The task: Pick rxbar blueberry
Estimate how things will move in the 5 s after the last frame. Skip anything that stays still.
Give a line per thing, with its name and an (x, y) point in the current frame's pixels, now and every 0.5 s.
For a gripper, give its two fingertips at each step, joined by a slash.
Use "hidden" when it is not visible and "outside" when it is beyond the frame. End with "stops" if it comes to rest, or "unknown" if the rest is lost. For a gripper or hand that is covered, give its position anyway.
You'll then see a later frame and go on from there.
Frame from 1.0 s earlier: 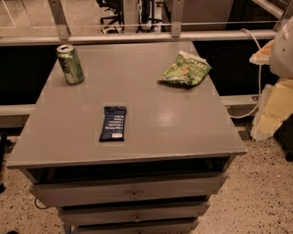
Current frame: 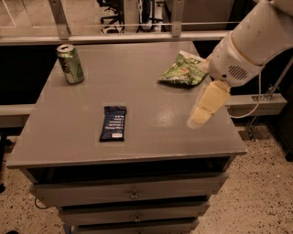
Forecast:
robot gripper: (193, 125)/(199, 67) (157, 122)/(169, 72) (129, 122)/(143, 76) (115, 130)/(126, 81) (105, 138)/(113, 88) (103, 140)/(110, 96) (102, 133)/(106, 106) (103, 124)/(104, 113) (108, 117)/(107, 114) (110, 115)/(109, 113) (107, 113)/(106, 110)

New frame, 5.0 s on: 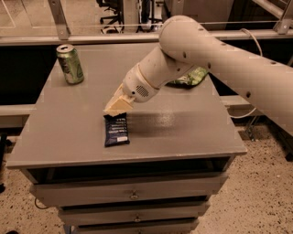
dark blue RXBAR blueberry bar: (116, 129) (116, 129) (116, 128) (116, 128) (116, 128) (116, 128) (117, 128) (118, 128) (119, 127) (123, 121) (127, 114)
robot gripper: (107, 113)/(106, 110) (106, 117)/(107, 106) (105, 128)/(112, 92) (105, 133)/(113, 92) (103, 136)/(112, 94) (103, 131)/(108, 104) (104, 123)/(105, 114) (106, 119)/(106, 115) (108, 115)/(107, 112) (114, 102)/(113, 100) (120, 92)/(119, 89)

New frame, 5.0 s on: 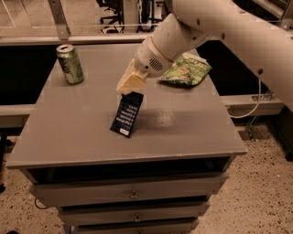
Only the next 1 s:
dark blue RXBAR blueberry bar: (127, 114) (136, 94) (138, 73)
robot gripper: (120, 92)/(119, 89) (127, 72)/(125, 69) (131, 49)/(128, 45)

